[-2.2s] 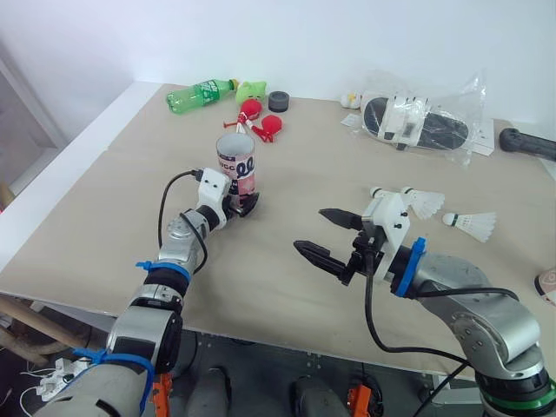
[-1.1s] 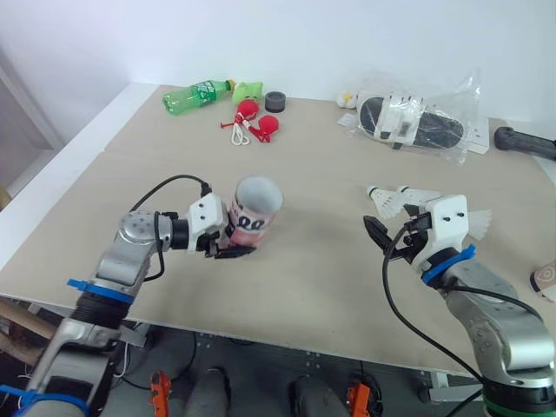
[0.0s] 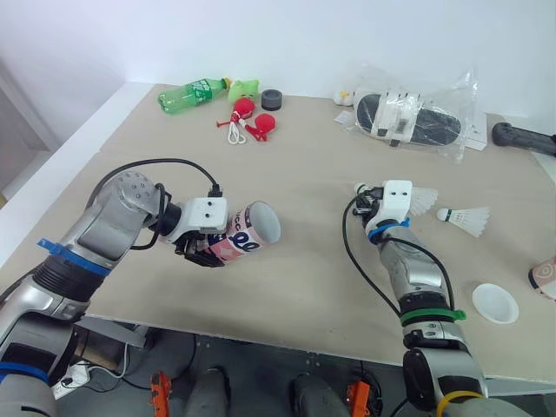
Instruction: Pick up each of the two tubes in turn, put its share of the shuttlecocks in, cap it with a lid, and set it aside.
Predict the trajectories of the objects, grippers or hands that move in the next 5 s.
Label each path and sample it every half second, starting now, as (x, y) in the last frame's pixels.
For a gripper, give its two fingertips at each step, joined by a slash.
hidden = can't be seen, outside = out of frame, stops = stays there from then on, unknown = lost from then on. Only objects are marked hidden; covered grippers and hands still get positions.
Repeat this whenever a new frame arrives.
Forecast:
pink shuttlecock tube: (242, 234) (244, 233) (244, 233) (245, 233) (246, 233) (247, 233) (248, 233) (248, 233) (249, 233) stops
white shuttlecock: (375, 195) (313, 173) (289, 205) (260, 227) hidden hidden hidden hidden hidden hidden hidden
white shuttlecock: (417, 197) (421, 197) hidden (422, 198) (422, 200) (422, 200) (417, 199) (390, 195) (317, 196) (283, 219) (268, 224)
white shuttlecock: (465, 220) (470, 221) hidden (470, 221) hidden hidden (473, 222) (473, 222) hidden (476, 224) hidden
left gripper: (225, 241)/(224, 265) (228, 241)/(228, 265) (229, 241)/(228, 265) (230, 241)/(229, 265) (232, 241)/(231, 265) (233, 241)/(232, 265) (234, 241)/(233, 265) (234, 240)/(233, 265) (236, 240)/(236, 264) stops
right gripper: (361, 193)/(371, 190) (300, 182)/(307, 177) (288, 223)/(293, 208) (313, 225)/(330, 203) (374, 193)/(411, 183) (378, 197)/(416, 191) (385, 199)/(414, 195) (377, 198)/(386, 195) (309, 211)/(314, 206) (283, 233)/(288, 218) (319, 229)/(335, 191)

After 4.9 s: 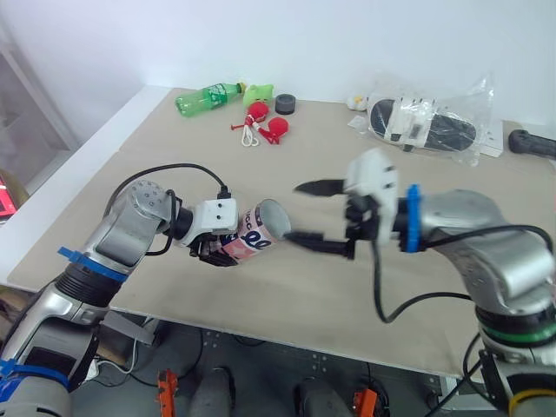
white shuttlecock: hidden (483, 231) (482, 231) (482, 231) (481, 230) (452, 213) (422, 195) (332, 207) (287, 216) (277, 222) (273, 225)
right gripper: (283, 235)/(294, 189) (460, 202)/(499, 202) (452, 211)/(491, 209) (444, 220)/(483, 217) (435, 229)/(475, 224) (420, 214)/(443, 209) (405, 199)/(412, 194) (320, 217)/(325, 212) (284, 225)/(286, 216) (288, 217)/(287, 202) (265, 226)/(264, 221)

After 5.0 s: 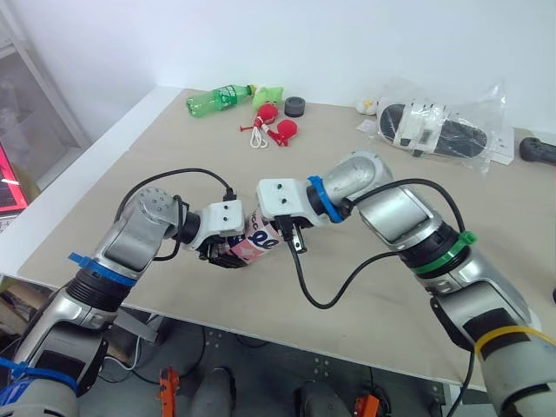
pink shuttlecock tube: (259, 234) (260, 235) (261, 234) (264, 233) (266, 232) (266, 232) (266, 231) (274, 229) (313, 218) (333, 229) (335, 235)
white shuttlecock: (273, 225) (274, 225) (276, 223) hidden hidden hidden hidden (288, 216) (325, 200) (338, 209) (339, 215)
left gripper: (246, 241)/(246, 265) (247, 242)/(247, 266) (248, 242)/(248, 266) (251, 241)/(251, 265) (253, 240)/(254, 264) (253, 240)/(254, 264) (253, 240)/(255, 264) (262, 239)/(265, 263) (302, 232)/(311, 257) (328, 240)/(341, 264) (332, 245)/(346, 269)
right gripper: (265, 226)/(264, 221) (268, 223)/(268, 218) (282, 207)/(281, 202) (277, 219)/(276, 214) (273, 227)/(272, 222) (280, 222)/(279, 216) (287, 216)/(286, 211) (317, 219)/(315, 208) (443, 257)/(435, 220) (500, 299)/(493, 260) (504, 299)/(502, 285)

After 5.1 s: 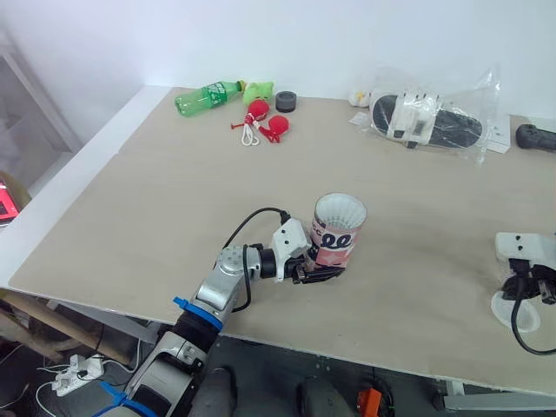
round white plastic lid: (515, 312) (493, 301) (381, 179) (354, 202) (350, 211) (346, 213) (346, 214) (345, 214) (345, 215) stops
right gripper: (503, 297)/(502, 289) (486, 283)/(486, 278) (372, 157)/(374, 151) (343, 184)/(342, 178) (337, 195)/(336, 189) (335, 199)/(333, 191) (338, 204)/(329, 187) (334, 207)/(329, 197) (333, 214)/(330, 208) (334, 224)/(331, 219) (334, 224)/(330, 219)

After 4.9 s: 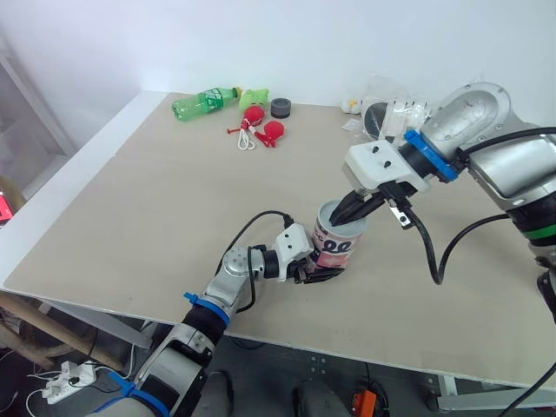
pink shuttlecock tube: (335, 240) (336, 240) (340, 239) (334, 240) (332, 240) (323, 234) (314, 229) (338, 221) (500, 211) (532, 241) (534, 245)
round white plastic lid: (342, 218) (344, 218) (347, 217) (342, 216) (340, 215) (329, 209) (319, 204) (346, 197) (523, 182) (554, 211) hidden
left gripper: (331, 246)/(345, 269) (332, 246)/(346, 269) (335, 247)/(349, 271) (323, 244)/(334, 281) (279, 247)/(288, 281) (271, 234)/(281, 270) (264, 221)/(273, 259) (269, 211)/(280, 249) (333, 188)/(347, 228) (376, 192)/(389, 235) (370, 194)/(384, 237)
right gripper: (333, 225)/(329, 220) (339, 220)/(335, 215) (343, 178)/(341, 165) (349, 228)/(375, 193) (332, 272)/(362, 247) (313, 266)/(342, 245) (294, 261)/(321, 244) (313, 251)/(340, 238) (450, 235)/(480, 231) (488, 261)/(519, 256) (486, 256)/(523, 253)

